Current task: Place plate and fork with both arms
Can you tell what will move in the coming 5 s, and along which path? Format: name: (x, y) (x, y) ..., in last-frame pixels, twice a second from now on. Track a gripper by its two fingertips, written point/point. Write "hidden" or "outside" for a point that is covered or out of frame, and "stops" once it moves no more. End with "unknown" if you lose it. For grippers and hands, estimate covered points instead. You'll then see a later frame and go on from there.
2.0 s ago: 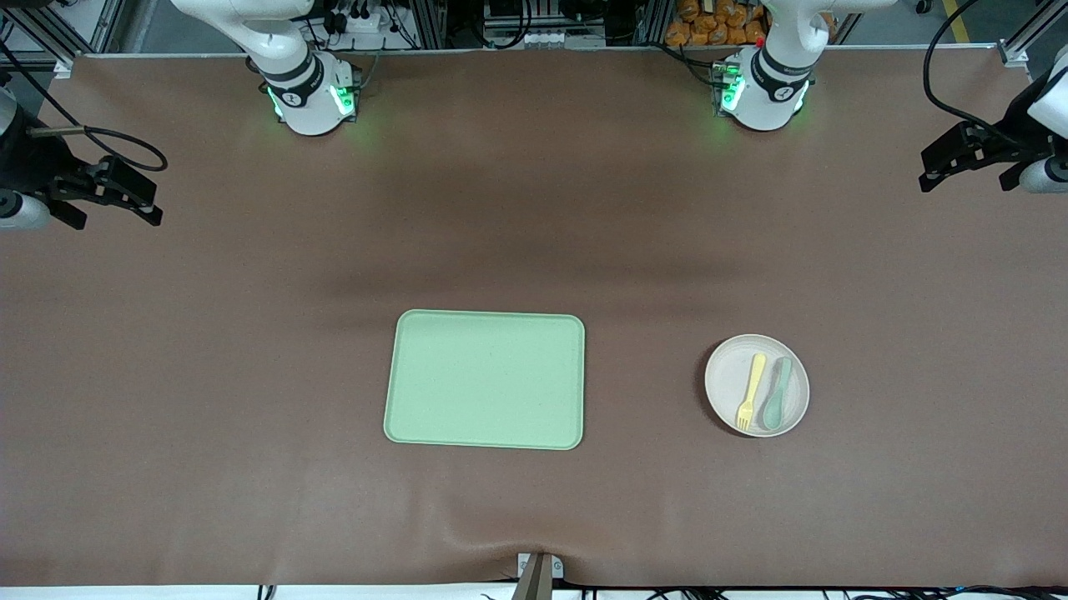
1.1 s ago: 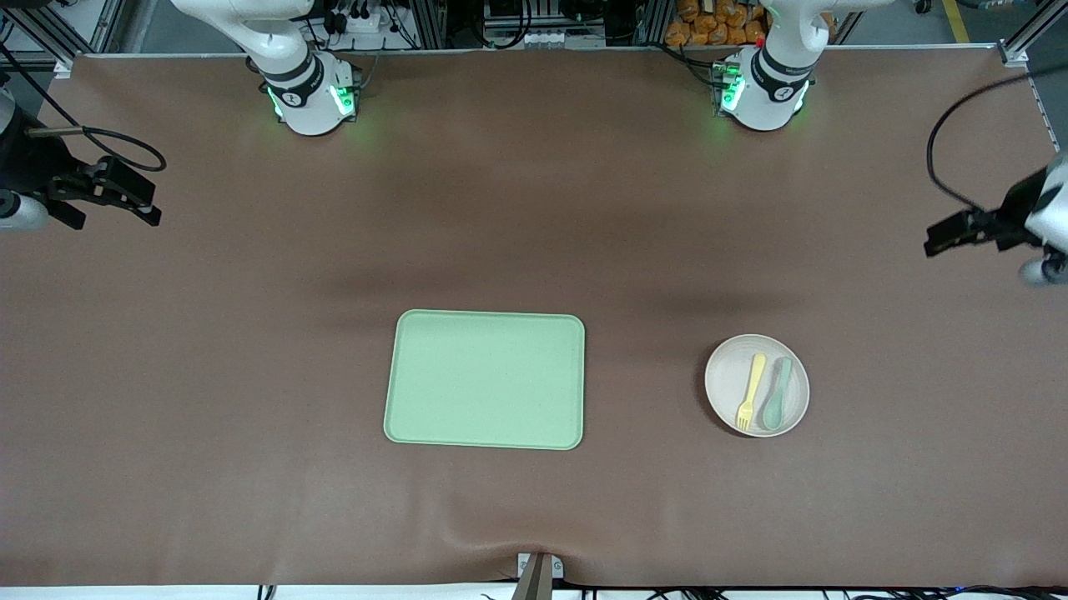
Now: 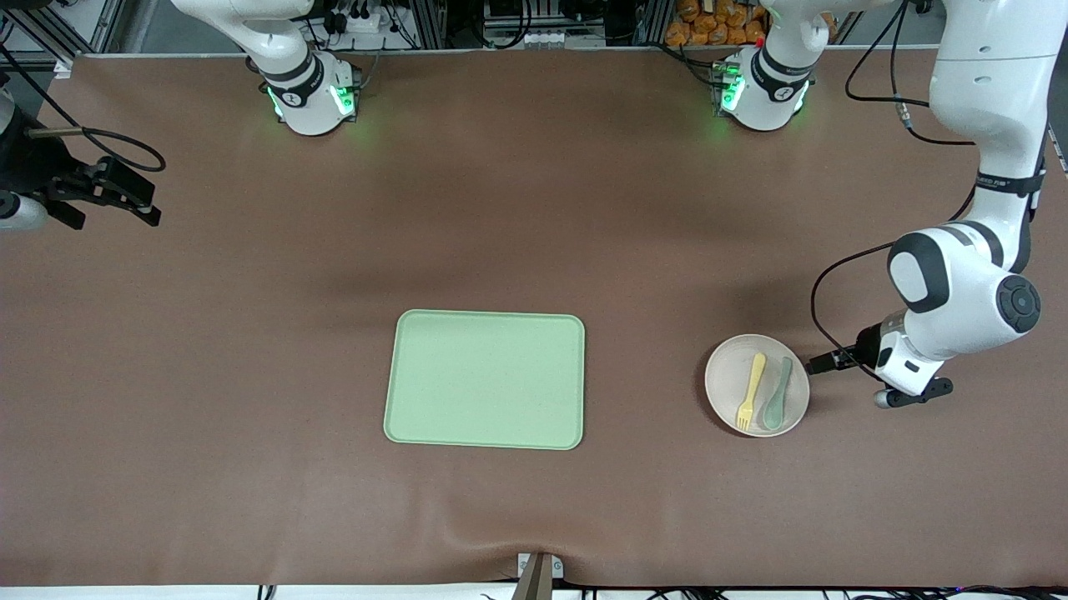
round beige plate: (756, 385) (756, 385) (756, 385) (755, 396) (742, 405) (682, 409) (591, 396) (537, 392) (520, 387) stops
yellow fork: (751, 392) (751, 392) (751, 392) (747, 402) (732, 411) (672, 414) (583, 401) (531, 397) (513, 391) stops
pale green spoon: (776, 395) (776, 395) (776, 395) (776, 400) (764, 407) (706, 415) (617, 404) (562, 397) (543, 391) stops
robot's left gripper: (810, 370)/(845, 361) (805, 375)/(824, 369) (800, 383)/(814, 377) (798, 383)/(799, 382) (785, 385)/(787, 384) (733, 400)/(735, 400) (634, 385)/(635, 385) (582, 380)/(584, 380) (567, 375)/(569, 375) (551, 374)/(566, 371) (584, 368)/(631, 360)

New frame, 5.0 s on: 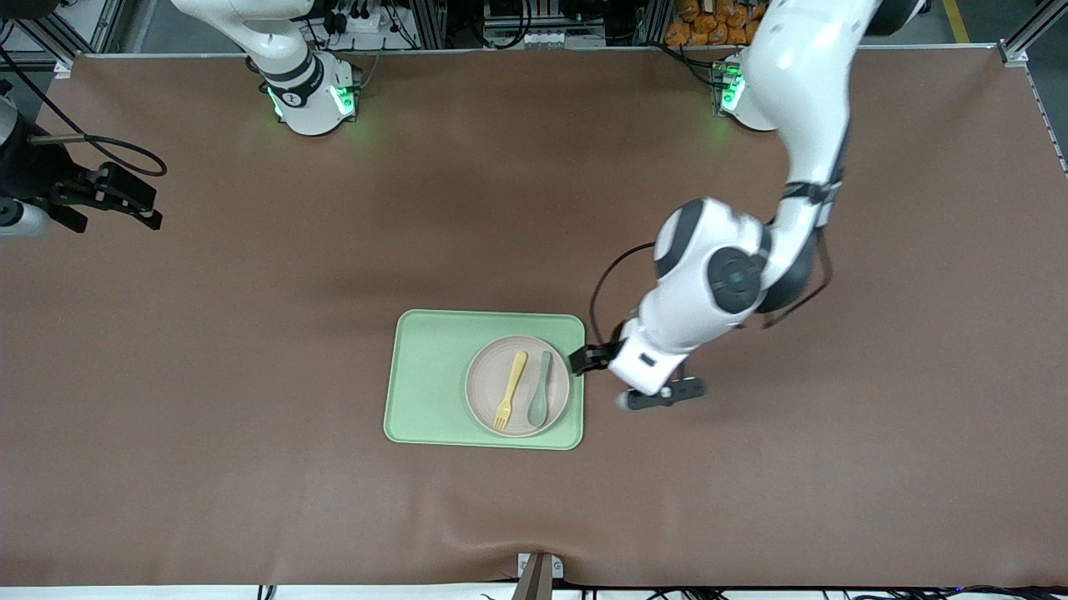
robot's left gripper: (579, 370)/(625, 361) (756, 331)/(807, 312) (892, 292)/(954, 270) (946, 278)/(1010, 257) (947, 256)/(1014, 240) (946, 238)/(1014, 223) (938, 226)/(1005, 211) (934, 215)/(999, 201) stops
robot's right gripper: (88, 225)/(157, 223) (122, 236)/(190, 230) (218, 288)/(279, 283) (345, 330)/(401, 334) (427, 365)/(477, 372) (461, 373)/(503, 382) (470, 379)/(506, 388) (479, 379)/(510, 388) (487, 378)/(516, 387) (492, 378)/(516, 386) (501, 382)/(509, 384)

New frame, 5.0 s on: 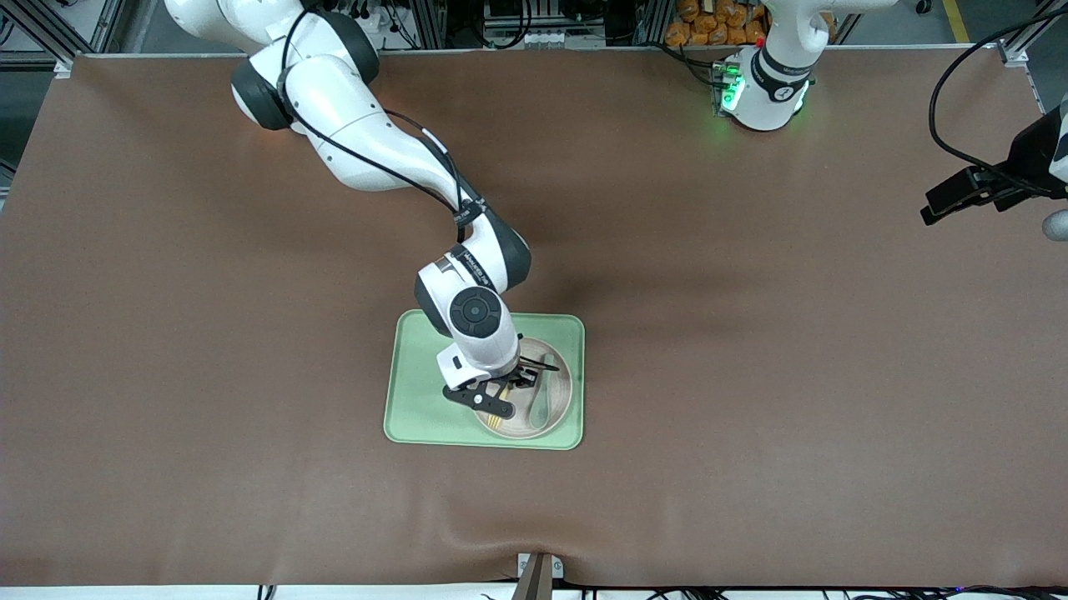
yellow fork: (504, 388) (499, 393) (452, 402) (444, 396) (435, 390) stops
robot's left gripper: (927, 219)/(992, 206) (926, 219)/(991, 206) (926, 219)/(991, 206) (922, 221)/(986, 208) (915, 221)/(980, 209) (913, 222)/(978, 210) (913, 223)/(977, 210) (913, 223)/(978, 211) (915, 222)/(980, 210) (899, 218)/(966, 208) (904, 209)/(972, 199)
robot's right gripper: (501, 382)/(509, 384) (498, 384)/(506, 387) (447, 398)/(456, 400) (419, 394)/(428, 395) (423, 379)/(431, 380) (414, 378)/(441, 381) (384, 374)/(433, 381) (327, 390)/(374, 403) (249, 356)/(305, 365) (166, 284)/(227, 288) (142, 215)/(205, 218)

